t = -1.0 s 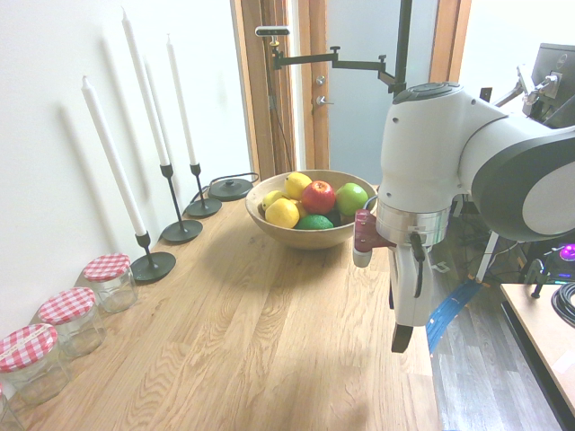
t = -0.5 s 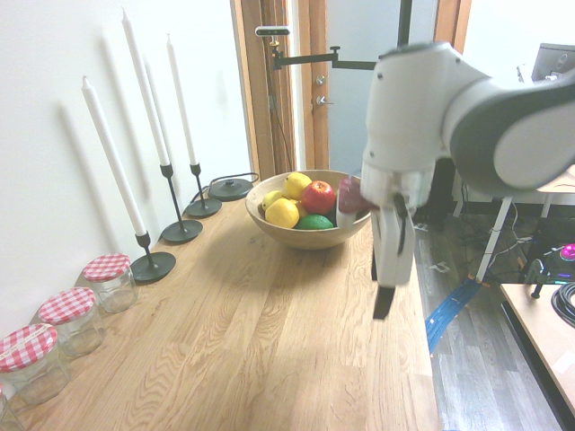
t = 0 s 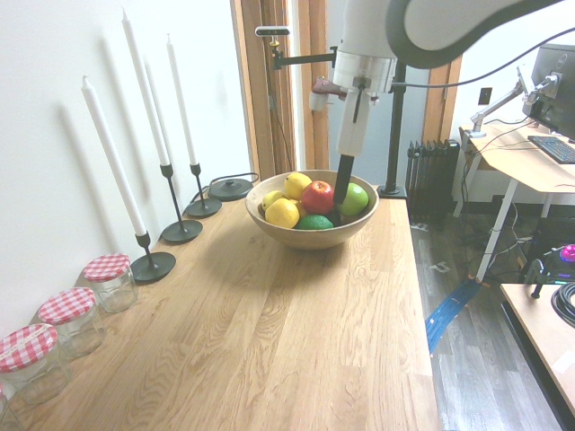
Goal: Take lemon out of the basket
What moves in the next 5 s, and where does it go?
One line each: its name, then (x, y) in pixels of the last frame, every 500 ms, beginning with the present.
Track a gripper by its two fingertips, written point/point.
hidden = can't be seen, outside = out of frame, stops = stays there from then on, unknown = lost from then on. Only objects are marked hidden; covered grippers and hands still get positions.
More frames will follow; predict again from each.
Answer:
yellow lemon: (298, 186) (298, 186) (300, 187) (302, 187) (302, 188) (303, 188) (304, 189) (293, 154) (275, 142) (247, 271) (239, 361)
gripper: (340, 177)/(336, 195) (315, 153)/(310, 166) (301, 150)/(294, 161) (295, 169)/(289, 179) (296, 180)/(289, 190) (301, 187)/(295, 198) (305, 188)/(299, 197) (306, 154)/(300, 160) (274, 133)/(262, 139) (246, 283)/(229, 308) (241, 360)/(223, 391)

